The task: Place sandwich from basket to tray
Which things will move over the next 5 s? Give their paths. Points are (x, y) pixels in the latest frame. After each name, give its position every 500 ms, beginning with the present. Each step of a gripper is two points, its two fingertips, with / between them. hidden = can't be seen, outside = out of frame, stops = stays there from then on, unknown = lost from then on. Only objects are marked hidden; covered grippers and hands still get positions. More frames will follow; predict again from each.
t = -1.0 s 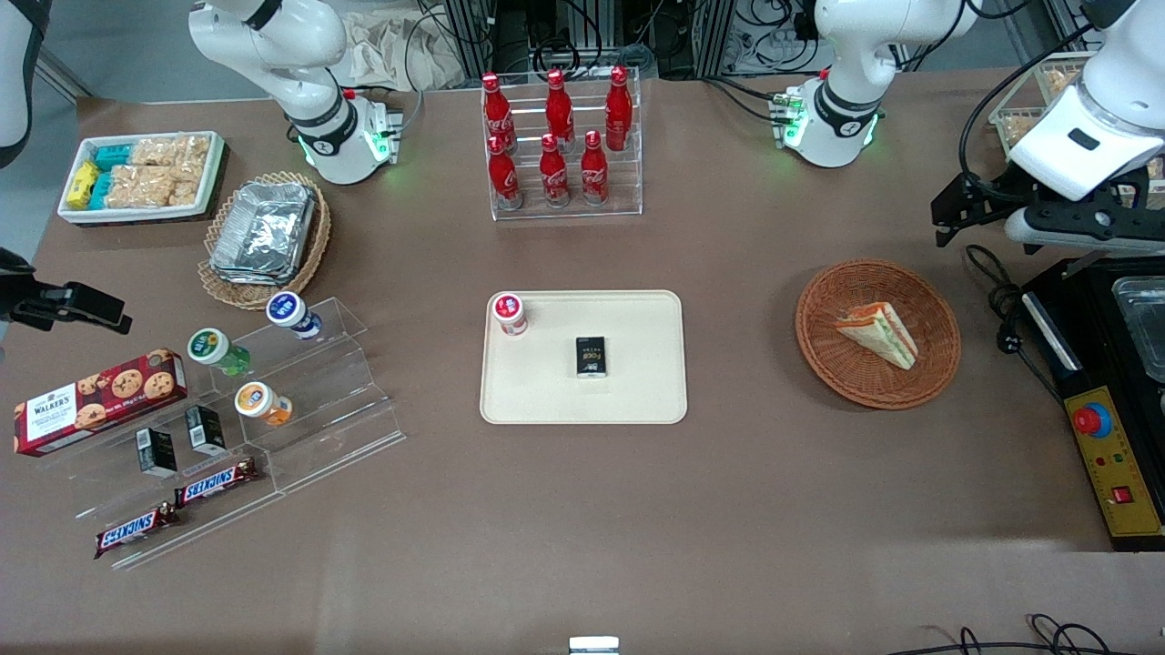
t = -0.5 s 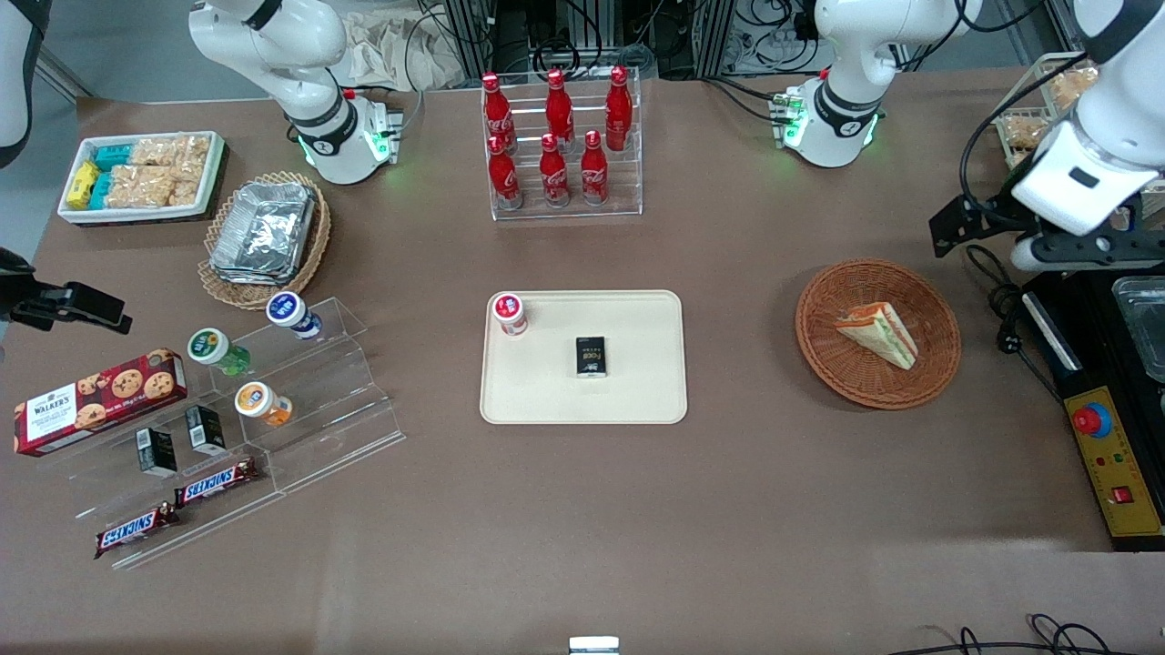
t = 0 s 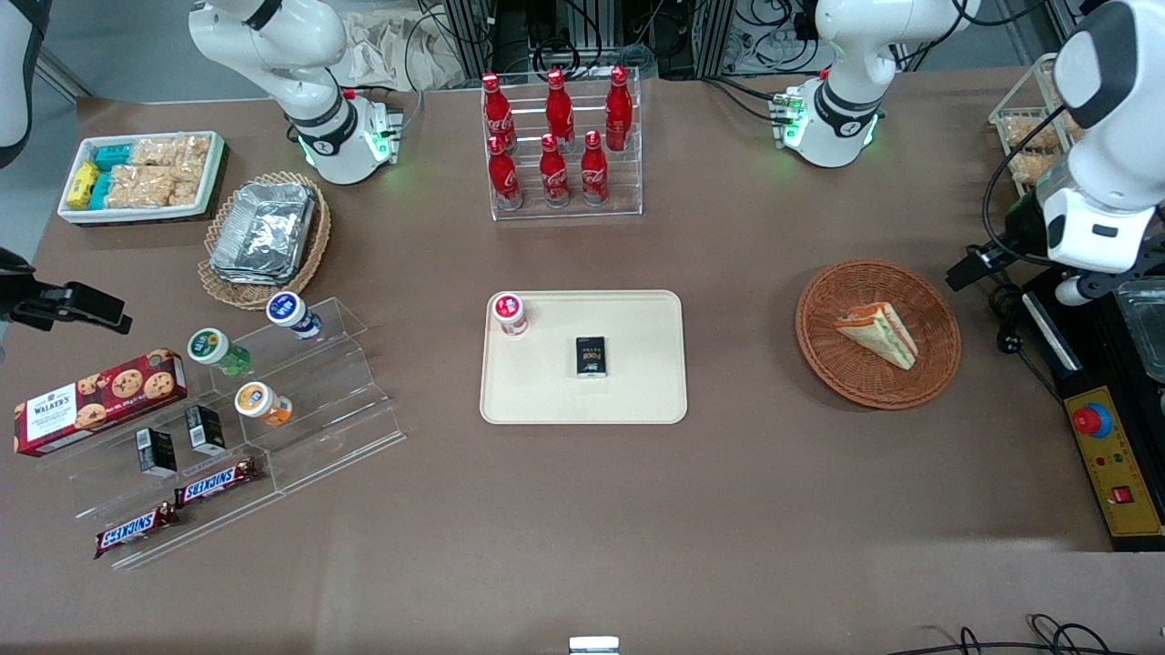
wrapped triangular sandwich: (881, 333) (881, 333) (881, 333) (881, 333) (881, 333) (881, 333) (881, 333) (881, 333) (882, 333) (905, 322) (919, 296)
gripper: (952, 288)/(1002, 259) (914, 331)/(939, 289) (879, 360)/(896, 316) (874, 357)/(890, 315) (880, 357)/(896, 315) (897, 340)/(916, 295) (882, 339)/(900, 297) (875, 343)/(891, 306) (877, 336)/(883, 322) (896, 318)/(903, 310) (930, 269)/(945, 266)

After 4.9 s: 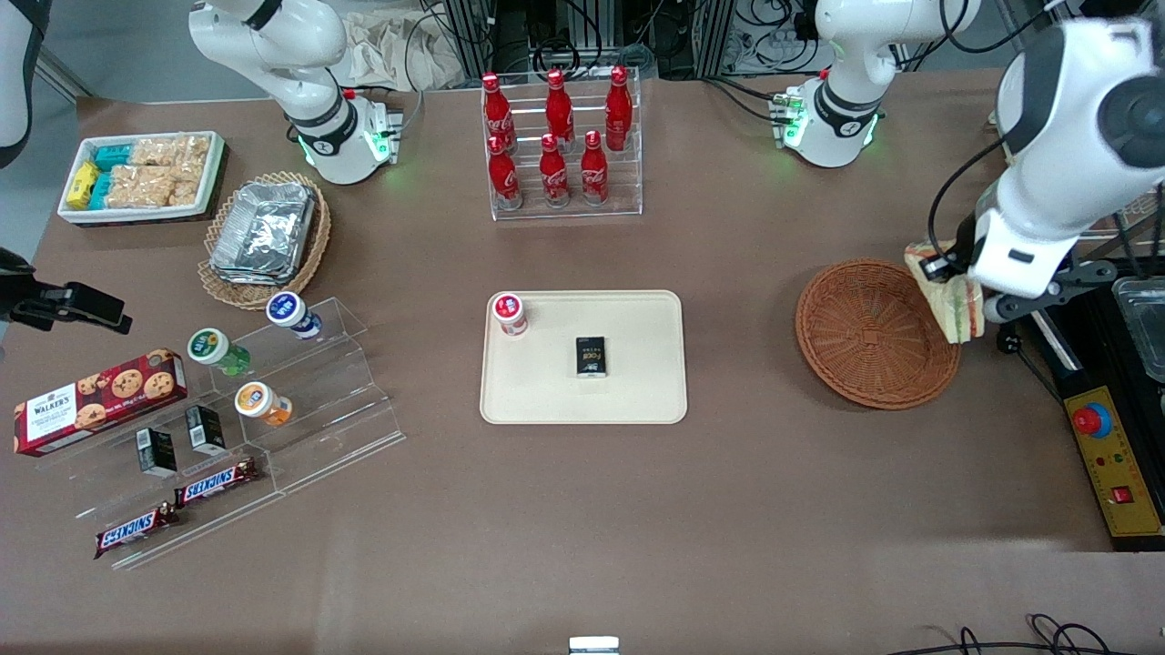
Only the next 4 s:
wrapped triangular sandwich: (948, 295) (842, 301) (749, 327) (695, 355) (674, 366) (667, 368) stops
gripper: (938, 278)/(951, 273) (833, 274)/(848, 274) (725, 297)/(737, 297) (686, 326)/(697, 325) (665, 335)/(676, 335) (656, 337)/(665, 336) (644, 339)/(680, 338) (638, 339)/(685, 337) (651, 354)/(701, 343)

